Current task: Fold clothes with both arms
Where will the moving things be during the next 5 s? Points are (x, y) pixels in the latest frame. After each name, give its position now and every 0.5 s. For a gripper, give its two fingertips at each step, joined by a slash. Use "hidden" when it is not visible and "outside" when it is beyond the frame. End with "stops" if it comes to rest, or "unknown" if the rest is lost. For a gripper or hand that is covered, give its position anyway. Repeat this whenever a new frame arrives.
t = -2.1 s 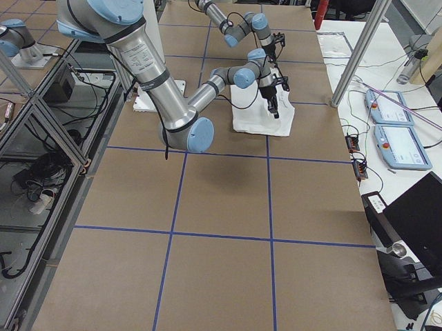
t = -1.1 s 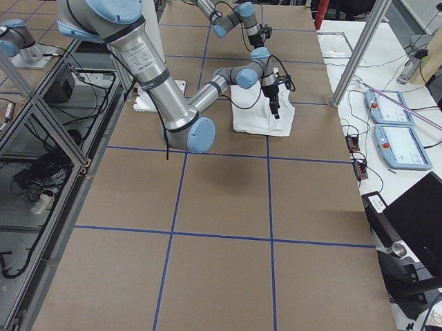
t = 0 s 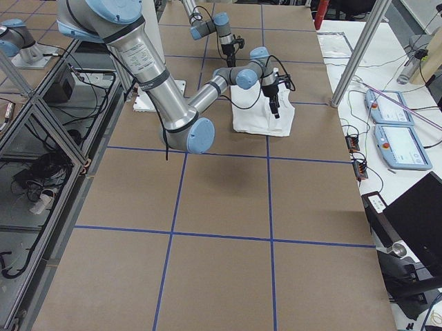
white garment: (262, 103) (262, 103) (264, 98) (273, 87) (279, 80) (280, 81) (281, 81) (281, 81) (281, 81) (280, 85) (279, 88)
robot's left gripper: (235, 71)/(233, 75) (234, 75)/(234, 75) (246, 66)/(246, 67) (278, 55)/(278, 55) (299, 53)/(299, 54) (297, 47)/(296, 54) (293, 45)/(291, 53) stops
robot's right gripper: (278, 109)/(278, 118) (278, 109)/(278, 118) (278, 108)/(278, 118) (277, 107)/(277, 117) (273, 103)/(272, 113) (266, 92)/(262, 103) (260, 94)/(254, 103) (255, 99)/(251, 106) (255, 102)/(252, 107) (254, 104)/(253, 105) (259, 111)/(258, 112)

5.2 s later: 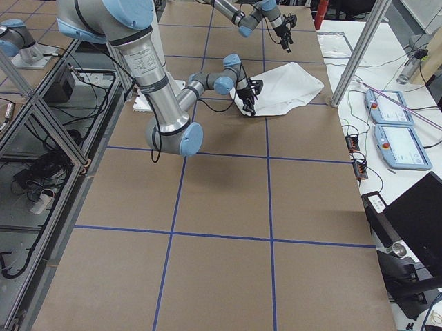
white garment: (279, 90) (266, 95) (262, 96) stops
robot's right gripper: (252, 114)/(252, 115) (224, 104)/(224, 104) (225, 98)/(223, 102) (245, 85)/(241, 94) (252, 89)/(250, 95) (248, 94)/(246, 100) (246, 99)/(245, 103) (247, 105)/(249, 108) (242, 123)/(244, 126) (242, 107)/(243, 114) (237, 98)/(236, 105)

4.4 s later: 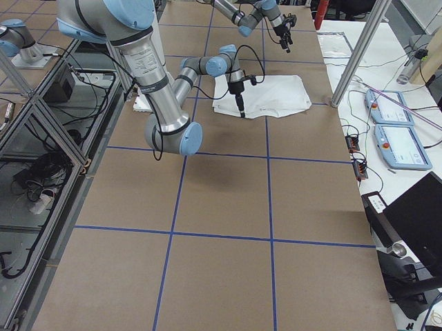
robot's right gripper: (242, 111)/(243, 117) (239, 97)/(237, 105) (232, 100)/(230, 107) (229, 105)/(226, 110) (224, 112)/(222, 116) (230, 105)/(229, 111) (258, 93)/(257, 102) (275, 97)/(274, 105) (277, 107)/(278, 114) (279, 120)/(282, 124) (273, 107)/(275, 117)

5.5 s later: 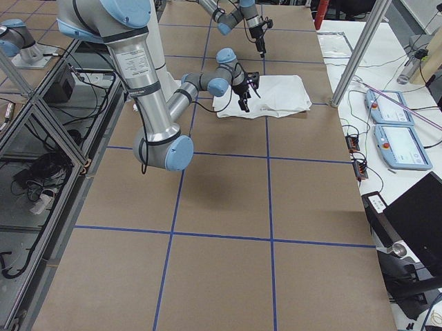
robot's left gripper: (266, 54)/(264, 58) (237, 70)/(236, 73) (225, 74)/(224, 79) (222, 78)/(222, 81) stops
robot's right gripper: (251, 99)/(249, 112) (239, 100)/(237, 113) (238, 100)/(236, 113) (237, 100)/(235, 113) (236, 101)/(234, 113) (229, 100)/(222, 112) (222, 103)/(213, 113) (221, 103)/(212, 111) (222, 103)/(213, 109) (221, 105)/(218, 108) (223, 105)/(223, 105)

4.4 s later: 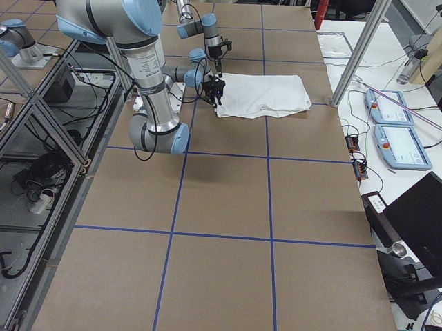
white garment: (262, 96) (262, 95) (256, 94) (243, 91) (246, 92) (250, 92) (253, 92) (258, 92) (262, 92) stops
robot's left gripper: (221, 78)/(221, 78) (221, 78)/(221, 78) (220, 75)/(220, 75) (210, 56)/(210, 56) (217, 61)/(217, 61) (245, 63)/(245, 63) (267, 68)/(267, 68) (276, 69)/(276, 70) (282, 56)/(279, 64) (283, 49)/(278, 57) (282, 49)/(277, 57)
robot's right gripper: (220, 105)/(217, 108) (223, 105)/(222, 105) (222, 101)/(222, 102) (205, 84)/(204, 85) (217, 83)/(216, 84) (245, 87)/(245, 88) (264, 90)/(263, 91) (270, 94)/(269, 94) (274, 86)/(269, 94) (269, 85)/(263, 94) (280, 94)/(275, 102)

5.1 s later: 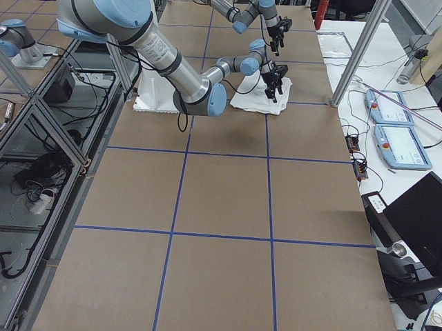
white garment: (262, 92) (263, 94) (265, 95) (265, 95) (266, 96) (266, 96) (268, 97) (271, 99) stops
robot's left gripper: (282, 49)/(277, 57) (282, 49)/(277, 57) (282, 49)/(277, 57) (282, 49)/(277, 57) (281, 49)/(277, 57) (281, 48)/(276, 56) (281, 48)/(276, 56) (281, 48)/(276, 56) (278, 46)/(273, 54) (275, 35)/(269, 42) (271, 7)/(263, 13)
robot's right gripper: (281, 95)/(276, 103) (277, 99)/(274, 104) (279, 103)/(278, 104) (285, 106)/(285, 106) (286, 88)/(282, 95) (268, 85)/(264, 93) (273, 96)/(270, 103) (288, 106)/(285, 113) (307, 105)/(307, 113) (309, 105)/(313, 115) (299, 150)/(309, 167)

